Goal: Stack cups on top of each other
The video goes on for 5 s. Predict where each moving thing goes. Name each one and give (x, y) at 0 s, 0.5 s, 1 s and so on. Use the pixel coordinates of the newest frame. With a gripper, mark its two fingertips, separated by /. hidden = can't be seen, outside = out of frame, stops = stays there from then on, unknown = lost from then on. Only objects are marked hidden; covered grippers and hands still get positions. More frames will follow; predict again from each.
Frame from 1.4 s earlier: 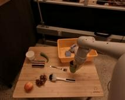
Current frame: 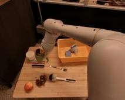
green cup: (40, 55) (40, 51) (41, 48) (40, 46) (35, 44) (32, 42) (31, 44) (31, 45) (32, 46) (32, 46) (31, 46)
robot's right gripper: (44, 58)/(43, 58) (43, 52)/(43, 51) (43, 51)/(43, 50) (43, 51)/(43, 50) (39, 46)/(39, 46) (36, 45)/(36, 45) (34, 46)/(34, 45) (35, 47)/(35, 47) (36, 48)/(35, 48) (36, 49)/(35, 49) (34, 48)/(33, 48)

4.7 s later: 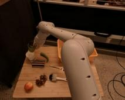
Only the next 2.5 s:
green cup: (32, 46) (30, 46) (29, 47) (29, 49) (30, 50) (30, 51)
robot's right gripper: (35, 49)/(35, 48) (34, 49)/(33, 48) (33, 49)/(32, 49) (33, 51)/(32, 50) (37, 53)/(29, 50) (39, 54)/(26, 49)

